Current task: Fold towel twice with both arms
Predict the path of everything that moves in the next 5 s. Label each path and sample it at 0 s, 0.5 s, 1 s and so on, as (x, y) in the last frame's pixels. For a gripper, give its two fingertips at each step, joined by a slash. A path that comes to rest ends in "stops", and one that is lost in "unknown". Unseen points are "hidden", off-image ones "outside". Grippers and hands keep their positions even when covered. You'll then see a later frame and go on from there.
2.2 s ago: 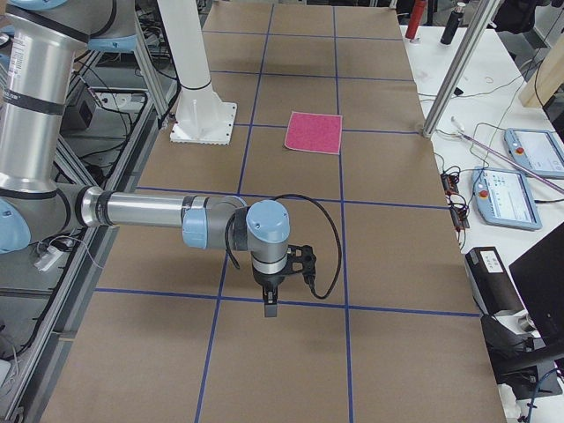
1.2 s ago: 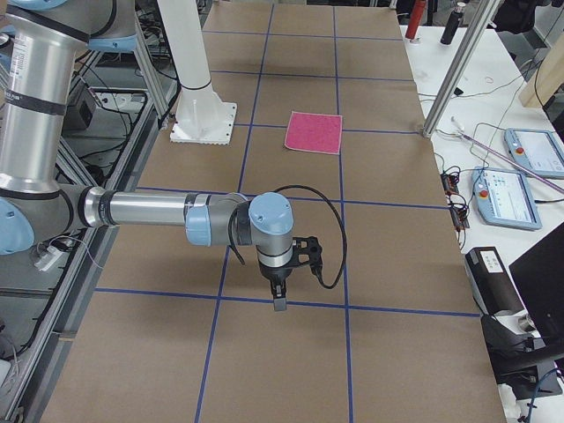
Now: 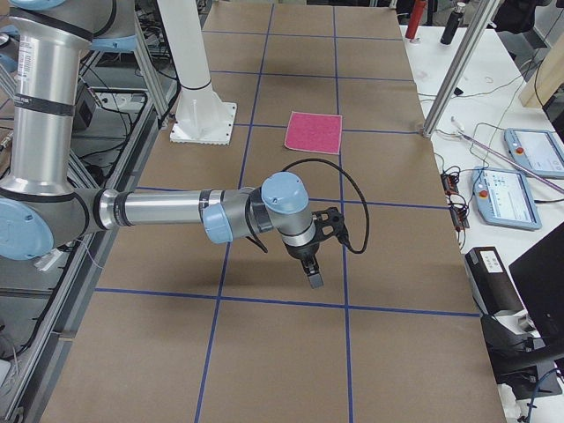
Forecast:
robot's left gripper: outside outside (332, 21)/(328, 26) (324, 43)/(323, 48) (314, 61)/(315, 65) (313, 65)/(314, 69) (310, 69)/(313, 73) (304, 77)/(309, 80) stops
robot's right gripper: (306, 254)/(317, 283) (311, 241)/(323, 269) (318, 210)/(325, 237) (322, 172)/(323, 197) (323, 145)/(318, 167) (314, 128)/(304, 148) (301, 126)/(289, 143) (298, 127)/(284, 142) (296, 135)/(283, 150) (294, 138)/(286, 147) (293, 141)/(289, 145)

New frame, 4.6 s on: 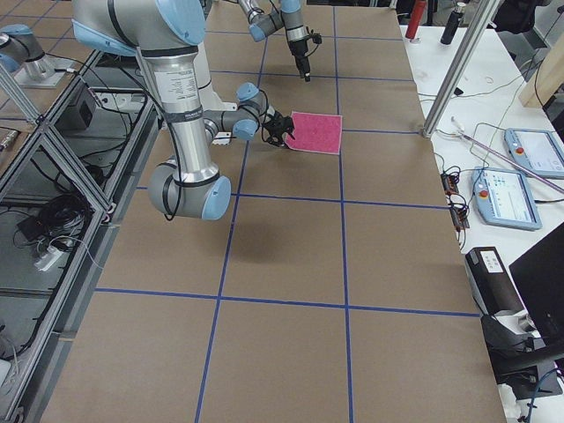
robot's left gripper: (303, 78)/(308, 81) (302, 78)/(307, 82) (299, 82)/(303, 86) (299, 91)/(304, 95) (300, 101)/(308, 102) (296, 105)/(304, 106) (293, 108)/(301, 109) (294, 110)/(301, 112) stops

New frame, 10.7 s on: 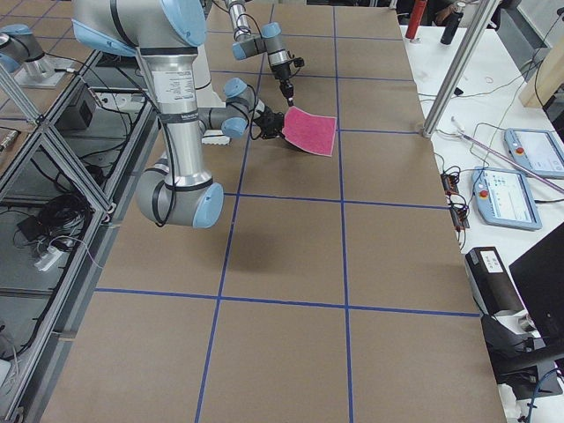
robot's left gripper: (291, 105)/(291, 105) (291, 105)/(291, 105) (300, 107)/(300, 107) (315, 109)/(315, 109) (322, 108)/(322, 108) (326, 111)/(326, 111) (328, 112)/(329, 112) (326, 107)/(332, 110) (321, 106)/(326, 110) (315, 109)/(321, 112) (310, 113)/(316, 116)
robot's right gripper: (281, 136)/(281, 136) (278, 134)/(278, 134) (293, 134)/(293, 134) (307, 138)/(307, 138) (320, 143)/(320, 143) (323, 144)/(323, 144) (326, 142)/(323, 145) (335, 134)/(322, 148) (331, 136)/(322, 152) (331, 150)/(330, 167) (332, 156)/(333, 174)

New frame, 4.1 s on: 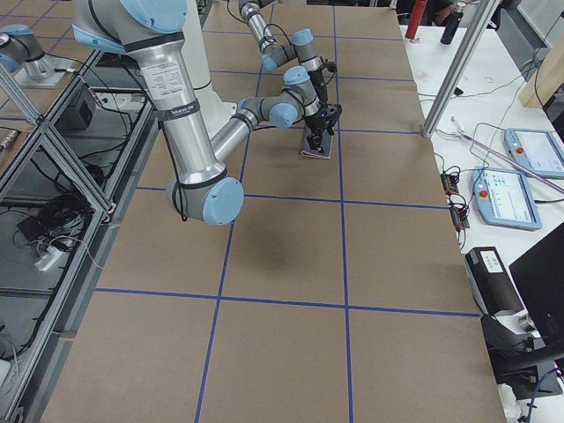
robot's left gripper: (320, 107)/(325, 110) (314, 109)/(321, 112) (309, 114)/(316, 116) (308, 115)/(314, 118) (310, 116)/(316, 118) stops
robot's right gripper: (331, 137)/(323, 153) (331, 152)/(331, 169) (332, 156)/(333, 174) stops

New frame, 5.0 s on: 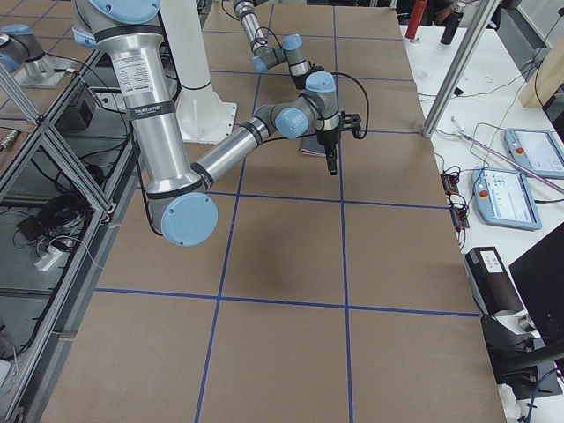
pink and grey towel: (316, 135) (316, 124) (315, 114) (316, 114) (315, 117) (314, 121) stops
robot's left gripper: (312, 114)/(312, 114) (312, 96)/(312, 96) (316, 91)/(316, 91) (318, 92)/(318, 92) (319, 102)/(319, 102) (310, 115)/(310, 115) (308, 118)/(308, 118) (307, 117)/(308, 120) (309, 100)/(309, 108) (322, 57)/(318, 68) (328, 13)/(322, 23)
robot's right gripper: (333, 157)/(334, 174) (333, 163)/(337, 181) (333, 192)/(342, 213) (329, 230)/(341, 254) (327, 234)/(340, 258) (327, 234)/(340, 258) (328, 234)/(340, 258) (327, 235)/(339, 260) (322, 246)/(333, 272) (311, 262)/(320, 290) (299, 278)/(304, 308)

